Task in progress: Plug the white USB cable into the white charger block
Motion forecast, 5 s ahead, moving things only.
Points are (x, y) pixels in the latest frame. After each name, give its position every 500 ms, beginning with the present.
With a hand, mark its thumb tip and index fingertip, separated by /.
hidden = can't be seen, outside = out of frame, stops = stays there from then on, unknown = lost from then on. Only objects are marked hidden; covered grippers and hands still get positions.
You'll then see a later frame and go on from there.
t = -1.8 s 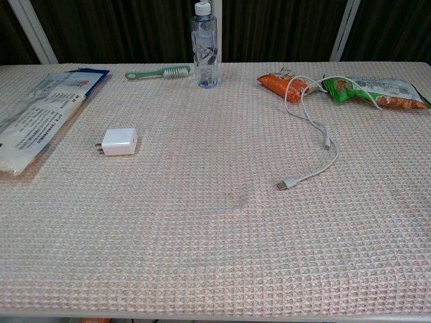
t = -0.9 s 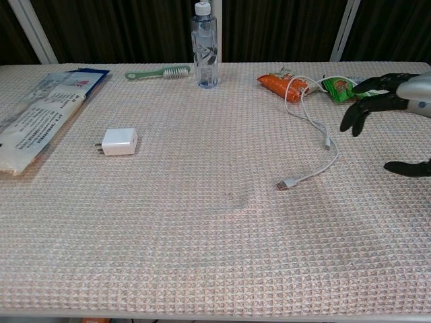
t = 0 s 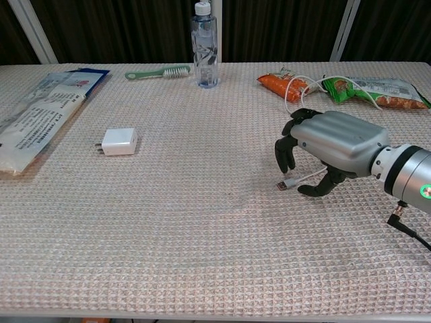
white USB cable: (321, 124) (321, 124) (321, 124) (321, 120) (324, 110) (327, 107) (331, 103) (333, 104) (334, 104) (327, 107) (317, 107)
white charger block: (119, 141) (119, 141) (119, 141) (119, 141) (119, 141) (119, 141) (119, 141) (119, 141) (119, 141) (132, 119) (145, 95)
left robot hand: outside outside outside outside outside (18, 147)/(57, 102) (85, 158)/(114, 119) (108, 157)/(132, 124) (111, 157)/(127, 130) (127, 135)/(138, 107) (143, 111)/(148, 81)
right robot hand: (298, 189)/(284, 172) (296, 188)/(286, 178) (293, 187)/(284, 180) (297, 177)/(288, 171) (319, 143)/(310, 135) (348, 101)/(341, 93) (366, 75)/(358, 66) (371, 79)/(364, 70) (374, 84)/(368, 75) (332, 87)/(326, 78) (283, 88)/(277, 80)

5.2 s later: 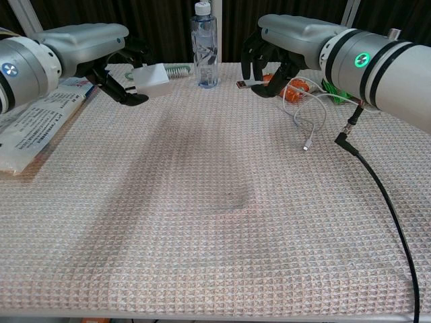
white USB cable: (307, 106) (286, 102) (277, 101) (275, 102) (274, 104) (273, 106) (272, 107) (271, 108) (270, 109) (265, 116) (264, 118)
white charger block: (151, 81) (160, 71) (170, 70) (172, 72) (171, 77) (170, 82) (170, 85) (168, 87) (159, 91) (129, 116) (121, 132)
left robot hand: (147, 98)/(151, 66) (157, 89)/(158, 55) (167, 89)/(166, 53) (169, 91)/(168, 56) (167, 96)/(169, 62) (166, 101)/(171, 66) (166, 104)/(172, 69) (165, 106)/(170, 70) (157, 110)/(161, 75) (116, 126)/(121, 93) (58, 107)/(67, 64)
right robot hand: (252, 87)/(246, 79) (218, 77)/(214, 68) (205, 73)/(203, 64) (199, 75)/(196, 66) (197, 80)/(194, 71) (194, 85)/(193, 76) (192, 89)/(190, 80) (190, 94)/(188, 77) (208, 104)/(200, 53) (279, 87)/(265, 22) (371, 70)/(366, 29)

